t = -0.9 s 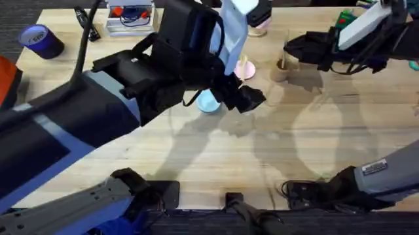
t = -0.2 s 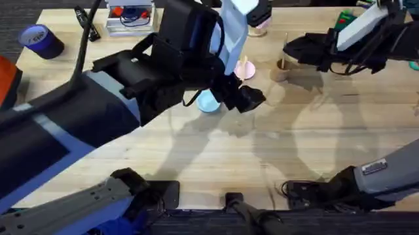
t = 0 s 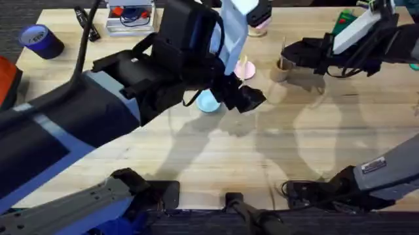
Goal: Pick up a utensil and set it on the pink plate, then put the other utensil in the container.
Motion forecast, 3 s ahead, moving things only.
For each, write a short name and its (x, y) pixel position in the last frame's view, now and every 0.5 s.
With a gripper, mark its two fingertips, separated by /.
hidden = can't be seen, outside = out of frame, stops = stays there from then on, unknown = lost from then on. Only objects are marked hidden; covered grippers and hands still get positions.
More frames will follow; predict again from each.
wooden utensil: (283, 55) (282, 58) (280, 60) (279, 62) stops
right gripper: (282, 54)/(283, 51) (280, 56)/(282, 53) (278, 59)/(281, 54) (276, 61)/(280, 52) (275, 64)/(280, 51) (282, 81)/(293, 60) (291, 101)/(310, 73)

